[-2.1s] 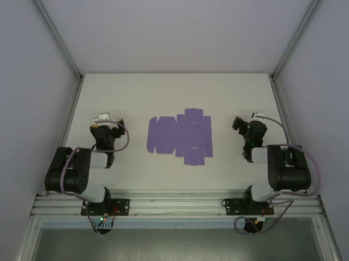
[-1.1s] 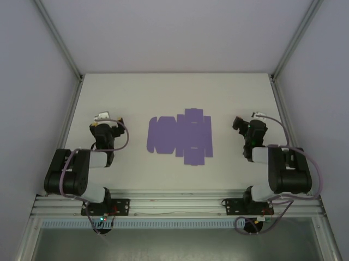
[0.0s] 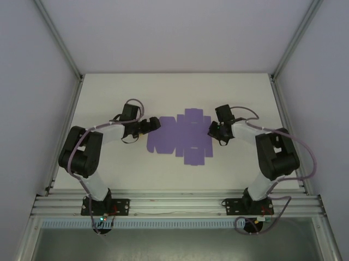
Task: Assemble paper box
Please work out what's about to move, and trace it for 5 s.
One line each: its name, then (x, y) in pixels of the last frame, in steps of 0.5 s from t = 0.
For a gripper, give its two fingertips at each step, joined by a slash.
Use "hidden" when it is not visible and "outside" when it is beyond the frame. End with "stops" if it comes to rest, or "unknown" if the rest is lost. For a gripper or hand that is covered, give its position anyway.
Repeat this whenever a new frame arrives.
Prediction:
purple paper box blank: (182, 136) (181, 134) (180, 131) (180, 131) (180, 131) (183, 129) (184, 122) (188, 125) (186, 114) (184, 104) (184, 98)
robot's left gripper: (146, 131)/(160, 125) (150, 130)/(163, 124) (157, 124)/(169, 119) (142, 133)/(158, 129) (149, 134)/(165, 131) (151, 128)/(166, 123) (158, 112)/(167, 108) (165, 115)/(174, 112) (165, 121)/(171, 119) (164, 107)/(165, 107) (162, 102)/(162, 102)
robot's right gripper: (208, 133)/(210, 133) (206, 130)/(206, 130) (205, 129)/(206, 129) (205, 129)/(206, 129) (205, 129)/(206, 129) (207, 128)/(208, 128) (208, 127)/(209, 127) (208, 127)/(208, 128) (207, 127)/(208, 128) (212, 122)/(228, 127) (219, 111)/(231, 112)

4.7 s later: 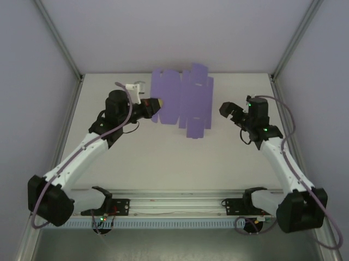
purple paper box blank: (183, 99) (185, 97) (186, 95) (188, 106) (191, 127) (187, 141) (178, 151) (177, 151) (177, 151) (177, 150) (176, 148)
robot's left gripper: (162, 102)/(163, 102) (161, 102)/(162, 102) (160, 102)/(160, 102) (158, 102)/(158, 102) (128, 116)/(145, 111) (130, 124)/(147, 119) (148, 117)/(163, 113) (161, 111)/(174, 108) (163, 120)/(176, 118) (169, 125)/(178, 122) (174, 122)/(178, 118)
robot's right gripper: (219, 109)/(236, 114) (219, 109)/(227, 110) (217, 105)/(219, 105) (220, 104)/(220, 104) (212, 114)/(212, 114) (207, 121)/(207, 121) (186, 127)/(186, 127) (184, 126)/(184, 126) (184, 125)/(184, 125) stops

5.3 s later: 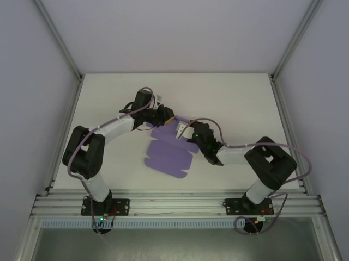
purple paper box blank: (174, 146) (174, 146) (175, 139) (173, 134) (172, 135) (172, 132) (172, 132) (172, 133) (172, 135) stops
robot's left gripper: (175, 119)/(177, 117) (167, 124)/(177, 119) (125, 138)/(140, 130) (134, 128)/(147, 123) (137, 127)/(150, 123) (141, 126)/(152, 123) (154, 126)/(162, 128) (164, 123)/(167, 125) (163, 127)/(165, 128) (164, 130)/(164, 130) (164, 126)/(164, 126)
robot's right gripper: (186, 122)/(186, 122) (186, 122)/(186, 122) (194, 118)/(194, 118) (193, 118)/(193, 118) (192, 118)/(192, 118) (193, 117)/(193, 117) (192, 115)/(192, 115) (192, 117)/(192, 117) (190, 117)/(190, 117) (190, 118)/(190, 118) (188, 120)/(188, 120)

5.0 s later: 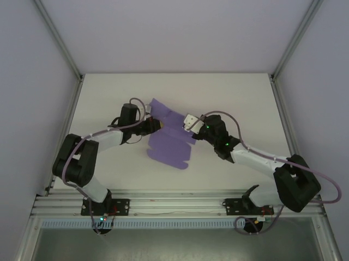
purple paper box blank: (174, 135) (177, 136) (180, 138) (182, 140) (183, 141) (183, 141) (182, 142) (181, 144) (180, 145) (180, 145) (179, 142)
robot's left gripper: (164, 126)/(164, 126) (167, 130)/(167, 129) (158, 136)/(164, 130) (159, 143)/(163, 140) (167, 147)/(168, 147) (168, 147)/(168, 147) (150, 121)/(160, 117) (147, 96)/(159, 108) (156, 108)/(160, 120) (159, 117)/(160, 122) (159, 115)/(159, 115)

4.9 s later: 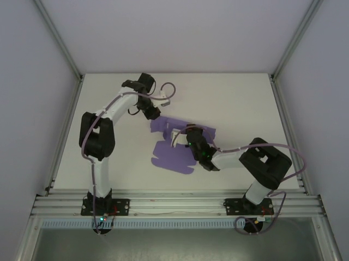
purple paper box blank: (180, 144) (177, 135) (179, 136) (181, 137) (182, 140) (183, 134) (183, 135) (184, 138) stops
robot's left gripper: (159, 117)/(159, 117) (165, 113)/(165, 113) (162, 121)/(167, 123) (140, 102)/(154, 113) (153, 108)/(158, 122) (159, 119)/(159, 119) (166, 125)/(167, 126) (164, 124)/(168, 127) (154, 121)/(168, 132) (128, 106)/(146, 109) (146, 112)/(158, 117)
robot's right gripper: (185, 125)/(185, 125) (183, 117)/(183, 117) (186, 117)/(186, 117) (186, 118)/(186, 118) (186, 120)/(186, 120) (187, 116)/(187, 116) (185, 117)/(185, 117) (187, 119)/(187, 119) stops

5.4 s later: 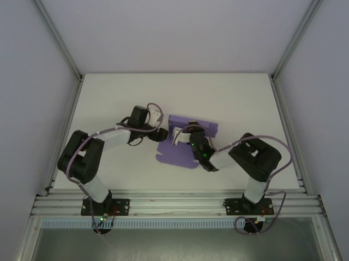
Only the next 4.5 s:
purple paper box blank: (185, 141) (185, 141) (185, 141) (186, 140) (187, 139) (188, 137) (188, 134) stops
robot's left gripper: (158, 127)/(168, 133) (159, 129)/(169, 136) (161, 130)/(172, 136) (165, 125)/(175, 132) (170, 124)/(179, 132) (175, 122)/(182, 129) (178, 119)/(179, 119) (178, 117)/(179, 117) (178, 116)/(181, 117) (179, 115)/(182, 116)

